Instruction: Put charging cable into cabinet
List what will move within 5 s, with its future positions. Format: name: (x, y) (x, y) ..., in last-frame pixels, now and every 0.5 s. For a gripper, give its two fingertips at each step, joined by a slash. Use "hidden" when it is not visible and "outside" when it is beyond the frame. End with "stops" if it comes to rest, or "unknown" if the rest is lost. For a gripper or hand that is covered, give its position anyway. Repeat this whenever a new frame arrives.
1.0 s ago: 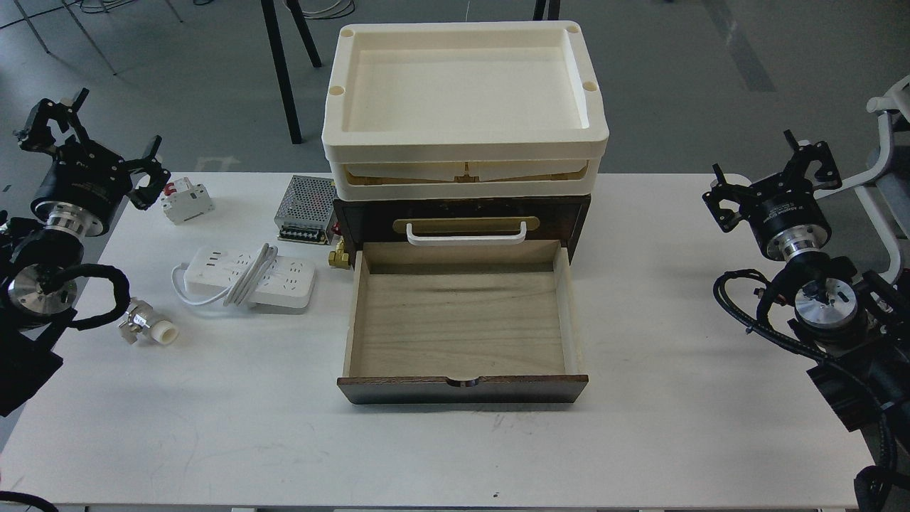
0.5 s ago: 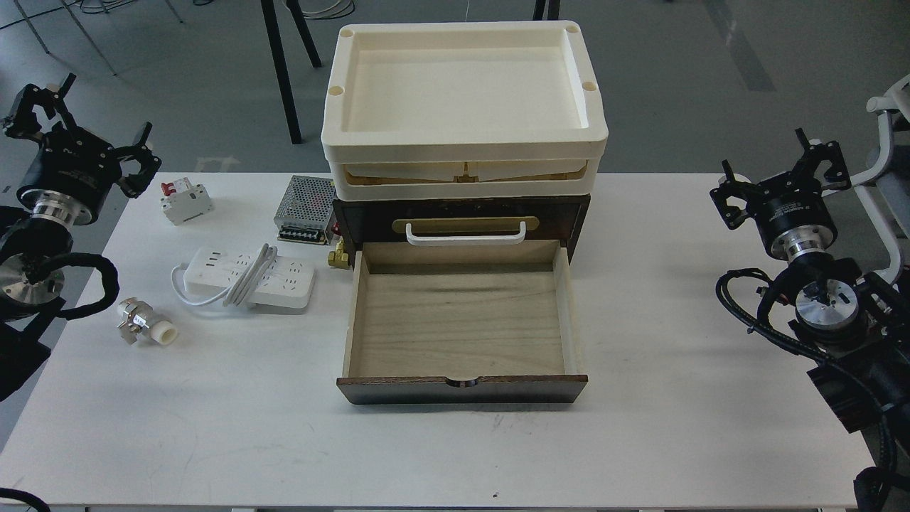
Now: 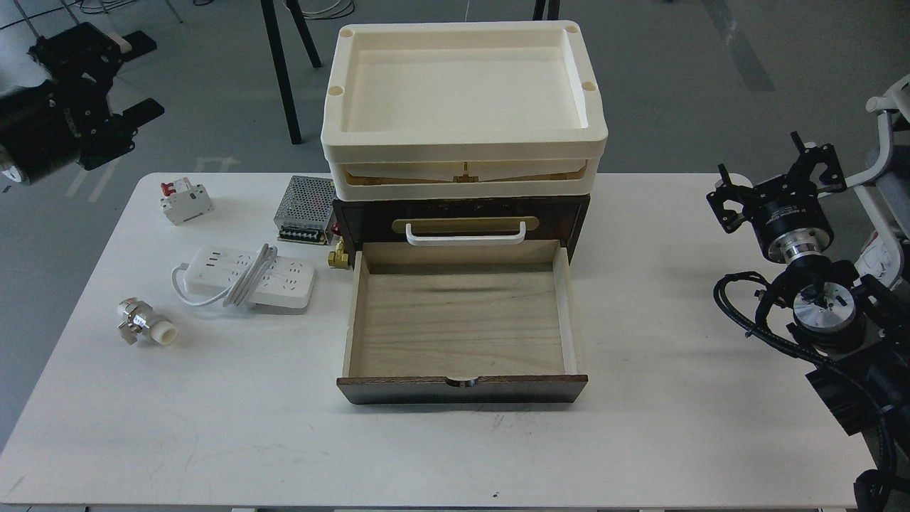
white power strip with coiled cable: (247, 279) (247, 279) (247, 279) (247, 279) (238, 273) (196, 219) (202, 116) (434, 111) (478, 311) (459, 315) (448, 307)
robot's left gripper: (164, 60)/(163, 115) (254, 197)/(210, 189) (273, 252)/(234, 236) (268, 263)/(238, 252) (258, 263)/(251, 260) (191, 215)/(186, 213) (136, 19)/(131, 17) (410, 58)/(407, 53) (482, 296)/(479, 292) (457, 299)/(453, 296) (446, 288)/(424, 275)

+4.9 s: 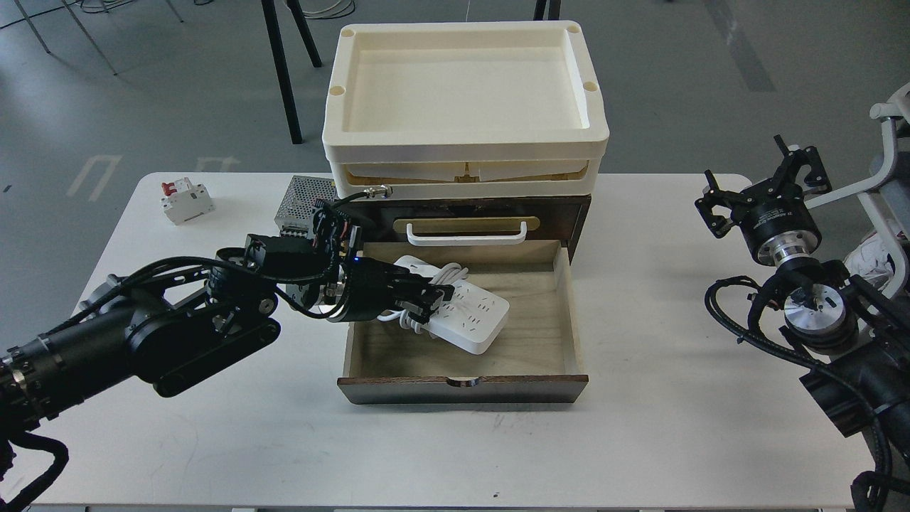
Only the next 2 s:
robot's left gripper: (448, 290)/(439, 285) (471, 298)/(433, 273) (534, 135)/(502, 144) outside (66, 60)/(145, 100)

